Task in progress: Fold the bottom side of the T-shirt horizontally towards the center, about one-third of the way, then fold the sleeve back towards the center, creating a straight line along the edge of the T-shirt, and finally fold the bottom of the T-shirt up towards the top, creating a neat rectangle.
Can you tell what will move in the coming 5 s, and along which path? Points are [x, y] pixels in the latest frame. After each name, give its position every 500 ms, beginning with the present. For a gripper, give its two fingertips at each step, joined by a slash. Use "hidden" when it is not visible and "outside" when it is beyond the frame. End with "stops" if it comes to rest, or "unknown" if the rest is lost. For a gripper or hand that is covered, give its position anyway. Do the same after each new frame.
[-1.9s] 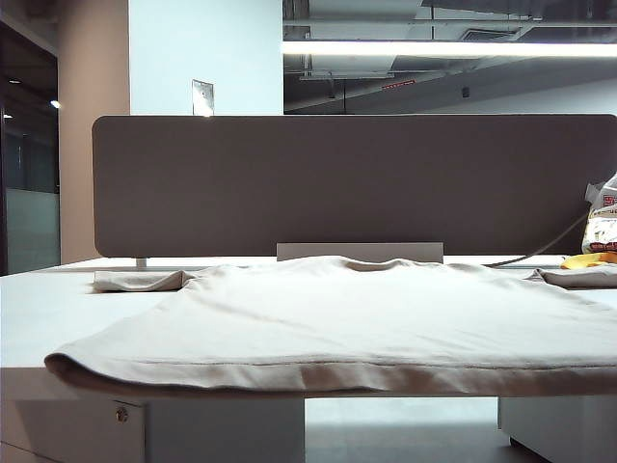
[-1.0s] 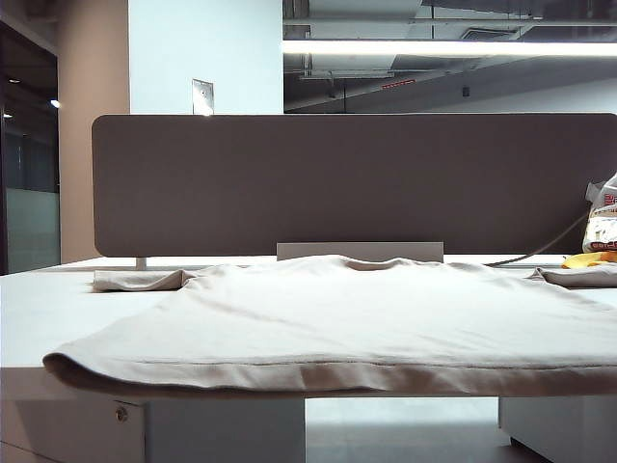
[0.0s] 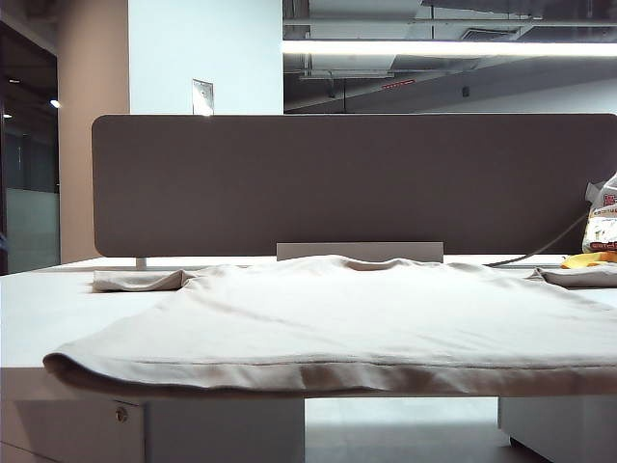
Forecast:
light beige T-shirt: [362, 324] [362, 324] [362, 324] [361, 324] [342, 319] [355, 298] [357, 285] [357, 285] [355, 288] stops
robot's left gripper: outside [42, 360]/[86, 315] [51, 365]/[94, 321] [59, 369]/[91, 337] [84, 335]/[87, 332] [122, 230]/[124, 228] [140, 214]/[142, 213] [157, 227]/[159, 225] [124, 243]/[161, 231] [118, 296]/[165, 269] [117, 304]/[156, 285]
robot's right gripper: outside outside outside outside outside [607, 239]/[611, 243] [563, 222]/[566, 226] [530, 227]/[532, 230] [524, 211]/[553, 237] [558, 258]/[595, 282] [550, 284]/[590, 305]

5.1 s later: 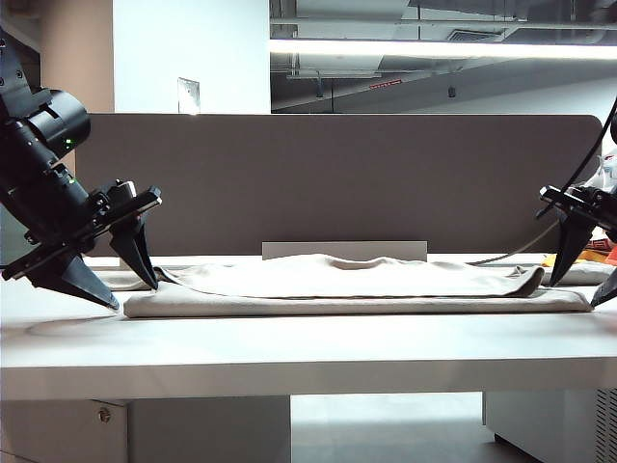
light beige T-shirt: [352, 288] [352, 288] [353, 288] [353, 293] [350, 301] [340, 314] [331, 326] [328, 332] stops
robot's left gripper: [118, 306]/[155, 287] [136, 314]/[161, 301] [143, 315]/[154, 309] [135, 313]/[138, 312] [93, 312]/[96, 311] [24, 341]/[28, 339] outside/[37, 328] outside/[77, 245] [16, 255]/[82, 238] [28, 276]/[87, 266] [11, 291]/[69, 285]
robot's right gripper: [551, 285]/[592, 305] [565, 292]/[592, 304] [574, 307]/[577, 308] [584, 312]/[588, 314] outside outside outside outside outside outside outside

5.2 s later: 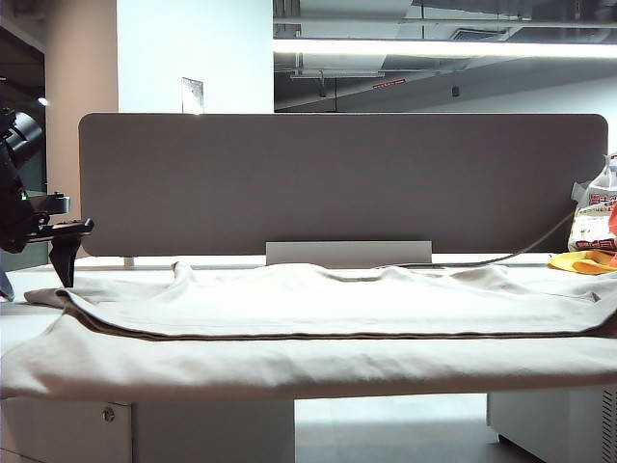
robot's left gripper: [12, 298]/[69, 291] [45, 299]/[60, 296] [75, 298]/[77, 297] [104, 261]/[106, 261] [200, 255]/[202, 255] [269, 244]/[272, 243] [250, 251]/[299, 233] [253, 249]/[303, 228] [254, 252]/[305, 228] [254, 252]/[305, 227] [246, 258]/[293, 240]
robot's right gripper: outside outside outside [608, 259]/[611, 261] [528, 225]/[530, 226] [457, 226]/[459, 227] [456, 224]/[458, 226] [403, 206]/[429, 229] [480, 263]/[498, 264] [435, 263]/[485, 264] [469, 239]/[486, 237]

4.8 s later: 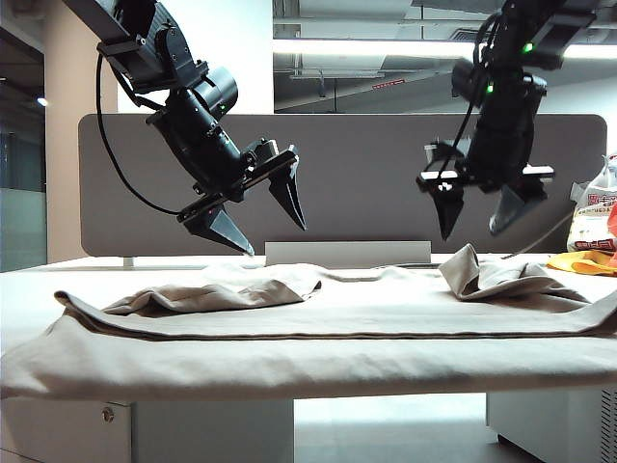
light beige T-shirt: [328, 330] [328, 330] [328, 330] [328, 330] [328, 330] [328, 330] [328, 330] [328, 330] [328, 330] [332, 329] [346, 326]
robot's left gripper: [254, 252]/[305, 228] [241, 263]/[286, 248] [228, 216]/[241, 215] [173, 174]/[181, 174] [113, 204]/[122, 202] [21, 258]/[35, 253] outside/[15, 306] outside/[28, 333] outside/[64, 352] [26, 370]/[56, 354] [55, 340]/[59, 338]
robot's right gripper: [443, 239]/[491, 236] [502, 241]/[507, 240] [523, 265]/[525, 265] [536, 241]/[538, 242] [604, 284]/[607, 285] outside outside outside outside outside outside

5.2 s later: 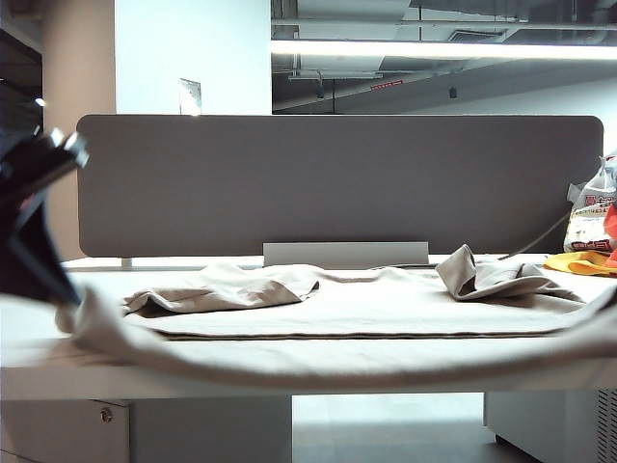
light beige T-shirt: [351, 325] [353, 254] [356, 248] [365, 255] [366, 265] [366, 279] stops
robot's left gripper: [70, 304]/[73, 302] [119, 171]/[122, 170] [152, 180]/[155, 180] [178, 216]/[180, 215] [190, 237]/[192, 236] [173, 223]/[218, 220] [191, 249]/[191, 249] [162, 176]/[163, 176] [85, 169]/[87, 169] outside outside
robot's right gripper: outside [608, 173]/[613, 174] [572, 183]/[576, 184] [537, 204]/[541, 205] [525, 232]/[528, 233] [504, 209]/[540, 219] [504, 220]/[505, 221] [504, 192]/[505, 193] [569, 191]/[571, 192] outside outside

